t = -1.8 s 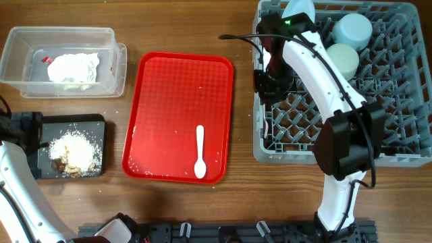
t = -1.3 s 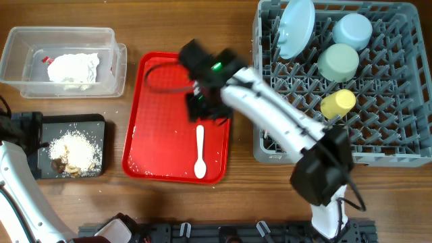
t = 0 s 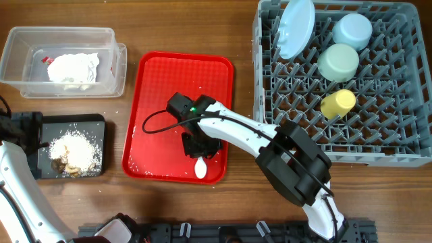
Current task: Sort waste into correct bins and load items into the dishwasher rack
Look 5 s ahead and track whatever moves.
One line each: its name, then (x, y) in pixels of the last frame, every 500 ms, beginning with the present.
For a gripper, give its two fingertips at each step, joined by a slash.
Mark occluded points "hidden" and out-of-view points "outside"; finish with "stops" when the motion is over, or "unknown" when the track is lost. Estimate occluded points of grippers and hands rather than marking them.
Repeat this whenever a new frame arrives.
white plastic spoon: (200, 153) (232, 117) (264, 82) (279, 107) (273, 113) stops
robot's right gripper: (199, 156)/(204, 155) (207, 141)/(210, 140) (263, 82)/(265, 82) (277, 107)/(281, 108) (264, 108)/(274, 109) (338, 111)/(348, 112) (324, 135)/(362, 152) (299, 123)/(337, 125) (266, 133)/(296, 114) (280, 133)/(312, 121) (298, 127)/(333, 122)

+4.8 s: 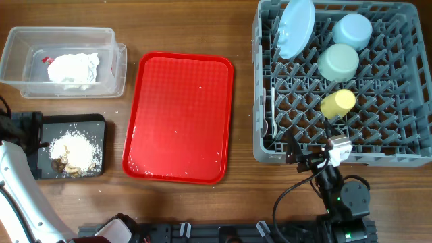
robot's left gripper: (32, 169)/(35, 129) (32, 169)/(35, 129) (32, 169)/(35, 129) (32, 169)/(35, 129) (38, 171)/(41, 131) (96, 137)/(112, 110) (115, 143)/(134, 126) (111, 133)/(141, 126) (111, 130)/(146, 128) stops
robot's right gripper: (290, 130)/(324, 122) (313, 123)/(349, 123) stops

